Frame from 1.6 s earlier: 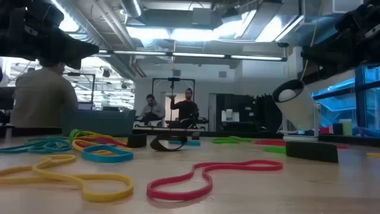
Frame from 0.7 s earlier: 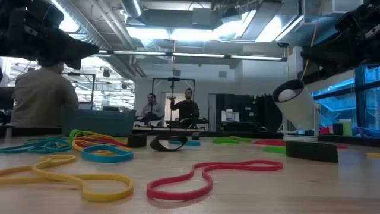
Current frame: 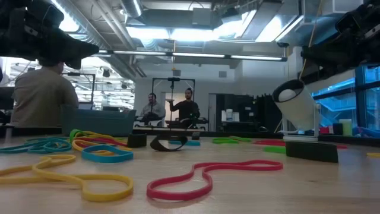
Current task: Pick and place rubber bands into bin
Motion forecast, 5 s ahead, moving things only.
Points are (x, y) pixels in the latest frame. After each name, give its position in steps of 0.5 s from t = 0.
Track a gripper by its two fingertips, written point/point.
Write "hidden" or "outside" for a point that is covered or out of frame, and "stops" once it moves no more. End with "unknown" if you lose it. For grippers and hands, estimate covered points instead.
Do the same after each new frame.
robot's right gripper: (303, 53)/(301, 55) (303, 53)/(301, 55) (303, 53)/(301, 54) (302, 49)/(302, 49) (283, 44)/(283, 44) (236, 64)/(236, 65) (223, 101)/(227, 103) (225, 132)/(230, 132) (224, 133)/(228, 133) (230, 144)/(235, 144) (230, 145)/(234, 145)

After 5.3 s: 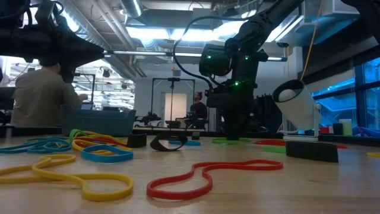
green rubber band: (226, 141) (229, 140) (204, 93) (179, 47) (164, 19) (163, 20) (145, 44) (117, 86) (107, 108) hidden hidden
robot's left gripper: (105, 56)/(104, 52) (105, 36)/(104, 28) (121, 17)/(123, 12) (152, 17)/(154, 12) (161, 21)/(163, 15) (162, 20)/(162, 20) (150, 38)/(150, 38) (116, 80)/(116, 80) (102, 108)/(102, 108) (102, 114)/(102, 114) (99, 119)/(102, 120)
robot's right gripper: (229, 146)/(233, 145) (239, 140)/(240, 140) (194, 72)/(194, 72) (172, 18)/(172, 18) (167, 9)/(167, 9) (168, 10)/(168, 10) (168, 12)/(173, 16) (175, 52)/(180, 54) (163, 93)/(164, 93) (181, 118)/(181, 118) (228, 99)/(228, 99)

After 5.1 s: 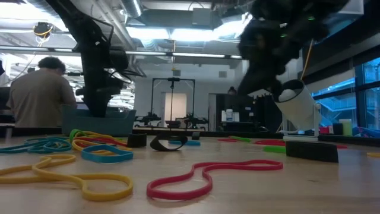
green rubber band: (113, 139) (113, 139) (113, 139) (113, 139) (113, 139) (113, 116) hidden hidden hidden hidden hidden
robot's left gripper: (98, 119)/(102, 120) (108, 97)/(113, 97) (137, 77)/(137, 77) (131, 102)/(132, 101) (106, 136)/(108, 138) (115, 115)/(116, 115) (113, 90)/(113, 90) (101, 122)/(102, 122) (102, 119)/(105, 120) (106, 94)/(110, 93) (118, 82)/(118, 82)
robot's right gripper: (238, 94)/(239, 95) (254, 86)/(254, 86) (251, 89)/(251, 89) (250, 89)/(250, 89) (251, 90)/(251, 90) (250, 89)/(250, 89) (248, 87)/(248, 87) (247, 87)/(247, 88) (245, 86)/(245, 86) stops

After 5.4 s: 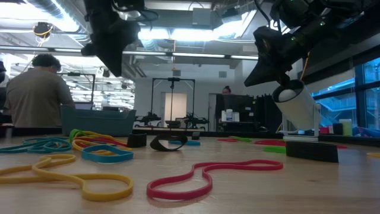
yellow rubber band: (375, 155) (375, 155) (375, 155) (375, 155) (375, 155) (371, 144) (312, 104) (240, 48) (206, 27) (198, 28) (191, 28)
robot's left gripper: (118, 76)/(118, 76) (105, 82)/(105, 82) (93, 97)/(93, 97) (106, 93)/(106, 93) (114, 91)/(114, 91) (119, 88)/(119, 88) (152, 72)/(153, 67) (185, 34)/(186, 20) (195, 7)/outside (196, 4)/outside (197, 7)/(197, 3)
robot's right gripper: (245, 85)/(245, 85) (246, 85)/(246, 85) (273, 75)/(273, 75) (372, 104)/(376, 104) outside outside (306, 68)/(306, 68) (234, 17)/(234, 17) outside outside outside

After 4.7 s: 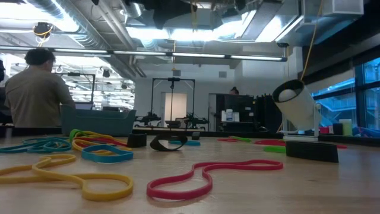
yellow rubber band: (195, 27) (189, 29) (166, 52) (128, 81) (112, 106) hidden hidden hidden hidden hidden hidden
robot's left gripper: (197, 8)/outside (196, 5)/(196, 5) (170, 30)/(170, 30) (130, 65)/(130, 65) (111, 98)/(111, 98) (102, 119)/(105, 119) (98, 101)/(103, 100) (109, 81)/(113, 78) (83, 95)/(89, 95) (42, 128)/(52, 129) (34, 143)/(38, 143)
robot's right gripper: outside outside (196, 7)/(202, 16) (194, 49)/(202, 56) (182, 56)/(191, 64) (182, 56)/(190, 64) (207, 62)/(211, 66) (253, 87)/(254, 87) (265, 81)/(265, 81) stops

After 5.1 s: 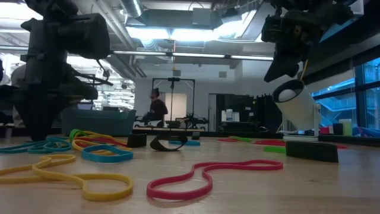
teal rubber band: (39, 141) (71, 111) (102, 82) (116, 97) hidden hidden hidden hidden hidden hidden hidden
red rubber band: (272, 143) (272, 143) (272, 143) (272, 143) (272, 143) (272, 143) (272, 143) (272, 143) (272, 143) (270, 139) (269, 136)
robot's left gripper: (37, 143)/(37, 143) (67, 93)/(67, 93) (109, 63)/(109, 63) (116, 91)/(116, 91) (108, 125)/(108, 125) (107, 124)/(112, 125) (119, 82)/(125, 81) (132, 73)/(132, 73) (149, 82)/(149, 82) (144, 85)/(144, 85) (139, 66)/(139, 66)
robot's right gripper: (265, 81)/(265, 81) (263, 78)/(263, 79) (252, 73)/(252, 74) (248, 76)/(249, 77) (249, 78)/(249, 79) (249, 78)/(250, 79) (250, 80)/(251, 80) (264, 91)/(264, 91) (274, 119)/(274, 119) (274, 149)/(274, 148) (260, 116)/(260, 116)

